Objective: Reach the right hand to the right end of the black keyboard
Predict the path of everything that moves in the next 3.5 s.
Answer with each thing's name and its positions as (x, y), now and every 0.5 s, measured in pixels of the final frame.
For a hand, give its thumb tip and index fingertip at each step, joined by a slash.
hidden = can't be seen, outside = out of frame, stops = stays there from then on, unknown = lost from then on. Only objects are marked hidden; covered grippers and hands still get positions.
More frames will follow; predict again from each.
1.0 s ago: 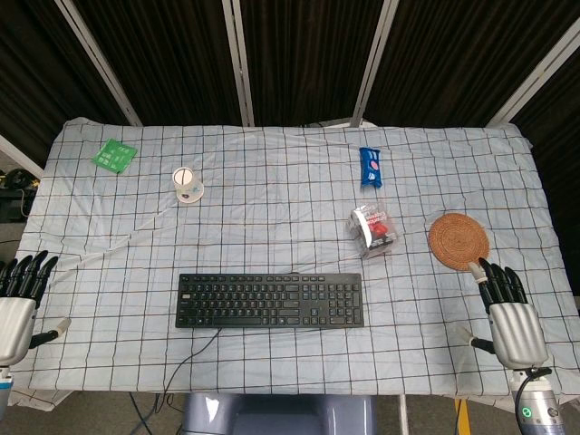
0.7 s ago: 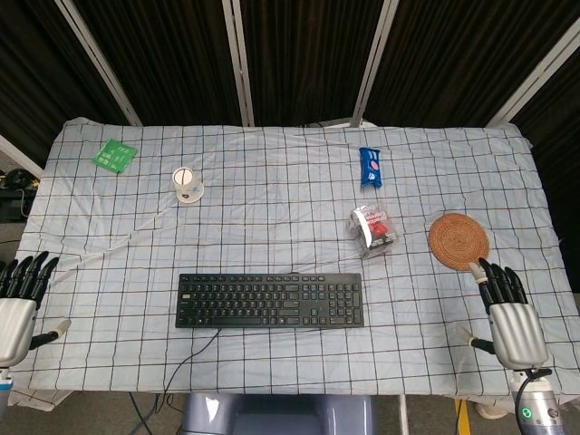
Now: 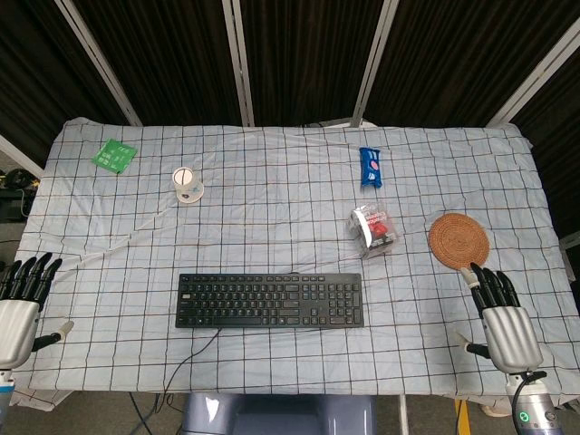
right robot hand: (454, 333)/(463, 268) (432, 334)/(438, 267) (400, 327)/(391, 290) (371, 330)/(363, 296) (358, 328)/(350, 289) (360, 330)/(349, 292) stops

